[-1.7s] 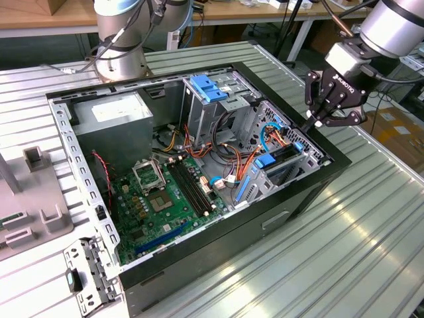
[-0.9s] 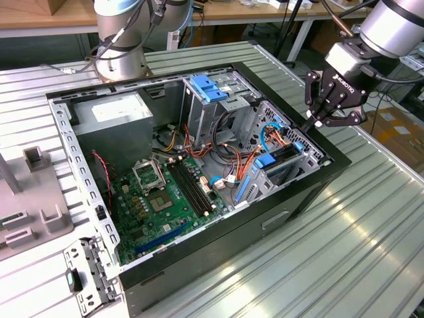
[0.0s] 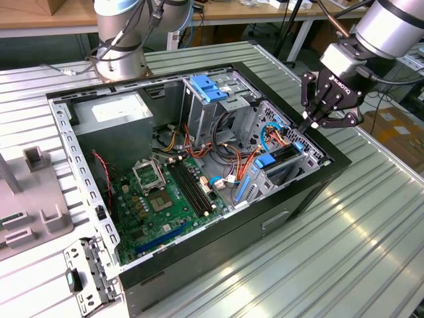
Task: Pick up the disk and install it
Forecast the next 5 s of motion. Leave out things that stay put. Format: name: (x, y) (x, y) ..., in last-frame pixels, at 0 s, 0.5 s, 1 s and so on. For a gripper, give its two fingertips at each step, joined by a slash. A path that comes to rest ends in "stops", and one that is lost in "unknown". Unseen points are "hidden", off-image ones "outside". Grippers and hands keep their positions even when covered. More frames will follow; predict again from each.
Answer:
gripper: (306, 129)/(306, 130) (302, 131)/(302, 131) (299, 132)/(299, 133) (297, 133)/(297, 133) (297, 133)/(297, 133) (295, 132)/(298, 135) (291, 127)/(303, 140) (291, 126)/(302, 139) (288, 122)/(300, 135) (288, 121)/(299, 133) (289, 119)/(300, 131)

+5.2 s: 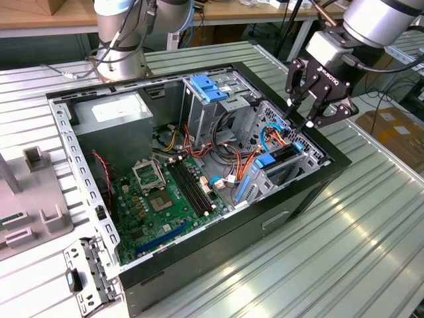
gripper: (289, 117)/(301, 130) (288, 118)/(300, 131) (286, 120)/(298, 133) (287, 122)/(298, 135) (286, 124)/(298, 137) (295, 141)/(297, 144) (292, 142)/(294, 145) (288, 144)/(290, 146) stops

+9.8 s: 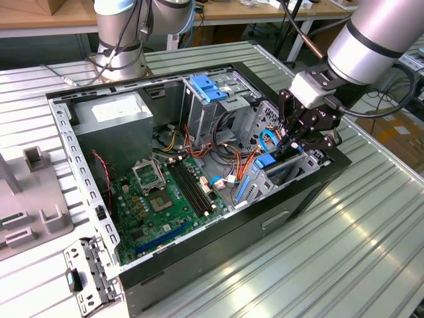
gripper: (284, 146)/(287, 149) (284, 147)/(286, 149) (283, 145)/(287, 151) (285, 142)/(290, 147) (285, 141)/(290, 146) (287, 144)/(287, 144) (285, 147)/(285, 147) (285, 147)/(285, 147) (289, 143)/(289, 144) (293, 141)/(293, 141) (296, 138)/(296, 138)

